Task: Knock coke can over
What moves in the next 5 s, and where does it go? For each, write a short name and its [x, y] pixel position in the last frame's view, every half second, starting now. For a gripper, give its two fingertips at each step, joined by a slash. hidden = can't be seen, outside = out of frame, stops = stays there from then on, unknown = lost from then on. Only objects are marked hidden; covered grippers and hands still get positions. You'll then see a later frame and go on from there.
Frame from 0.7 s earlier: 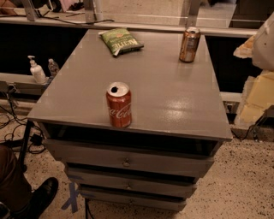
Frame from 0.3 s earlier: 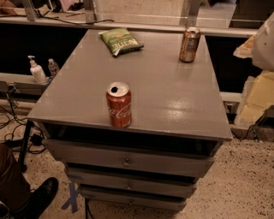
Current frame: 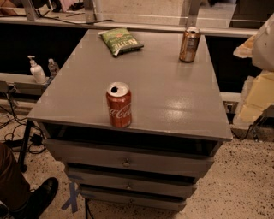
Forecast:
red coke can: [119, 105] [119, 105] [119, 105] [119, 105] [119, 105] [119, 105] [119, 105] [119, 105] [119, 105] [118, 104] [118, 96]
robot gripper: [238, 124]/[235, 53] [216, 123]/[221, 56] [192, 124]/[205, 65] [169, 128]/[188, 76] [161, 127]/[181, 78] [159, 129]/[180, 79] [144, 128]/[168, 78] [125, 124]/[152, 78] [113, 118]/[144, 79] [104, 114]/[137, 80] [100, 102]/[134, 70]

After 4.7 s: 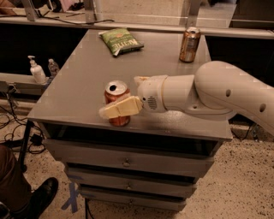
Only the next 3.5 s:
red coke can: [118, 103] [118, 92] [119, 81] [119, 73] [120, 69] [115, 70] [112, 70] [110, 70]
robot gripper: [101, 113]/[135, 79] [100, 97]/[133, 65] [98, 80]/[131, 51] [97, 68]/[130, 41] [98, 65]/[131, 39] [106, 73]/[144, 43] [124, 78]/[161, 44] [139, 80]/[173, 44]

